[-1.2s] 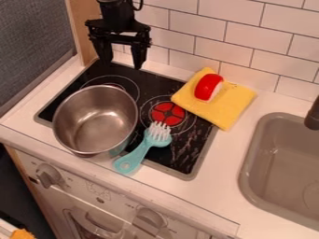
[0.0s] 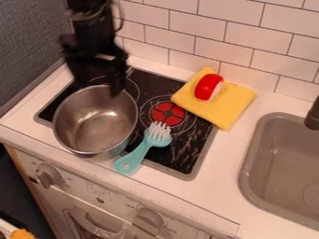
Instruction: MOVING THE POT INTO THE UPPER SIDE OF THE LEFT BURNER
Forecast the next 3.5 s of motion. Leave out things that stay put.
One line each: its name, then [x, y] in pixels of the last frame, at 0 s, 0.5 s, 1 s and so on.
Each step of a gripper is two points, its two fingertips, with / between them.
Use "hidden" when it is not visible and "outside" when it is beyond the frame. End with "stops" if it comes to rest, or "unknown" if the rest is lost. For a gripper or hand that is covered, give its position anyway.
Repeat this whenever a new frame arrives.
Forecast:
steel pot: [95, 122] [95, 122] [95, 122] [96, 122] [100, 124] [110, 93] [116, 75] [125, 66]
black robot gripper: [82, 86]/[115, 95] [35, 103]/[70, 110] [37, 118]/[71, 125] [46, 123]/[67, 129] [56, 122]/[64, 125] [68, 91]/[75, 93] [80, 76]/[85, 76] [91, 71]/[97, 70]

